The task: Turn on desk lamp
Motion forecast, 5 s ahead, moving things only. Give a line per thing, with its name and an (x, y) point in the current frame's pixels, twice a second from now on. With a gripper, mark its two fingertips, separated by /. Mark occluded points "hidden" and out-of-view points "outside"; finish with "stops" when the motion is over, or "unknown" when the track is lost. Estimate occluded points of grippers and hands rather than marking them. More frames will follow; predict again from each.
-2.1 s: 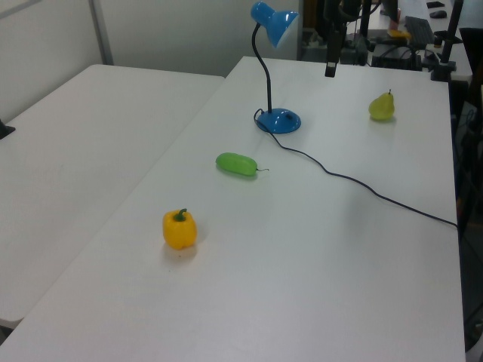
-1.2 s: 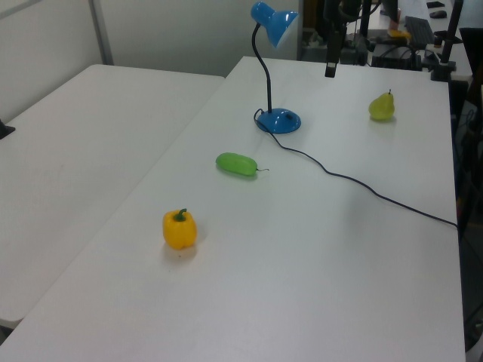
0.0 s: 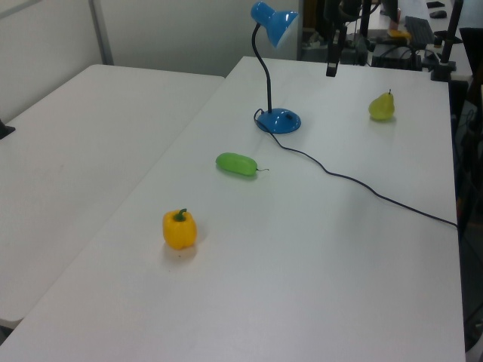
gripper: (331, 73)/(330, 76) (331, 75)/(331, 75) (332, 78)/(332, 78) (323, 91)/(323, 91) (315, 96)/(315, 96) (304, 95)/(304, 95) (294, 96)/(294, 97) (290, 105)/(289, 105) (290, 110)/(290, 110) stops

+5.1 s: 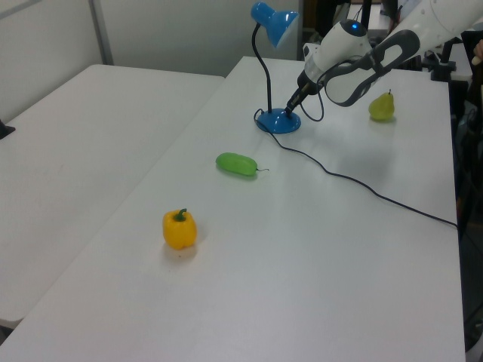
gripper: (288, 111)/(288, 111) (288, 112)/(287, 112) (288, 112)/(288, 112) (288, 113)/(288, 113) (288, 112)/(288, 112) (297, 107)/(296, 108) (325, 105)/(325, 106) (356, 82)/(350, 89) (360, 51)/(346, 58) (345, 61)/(335, 70) (343, 64)/(334, 76)

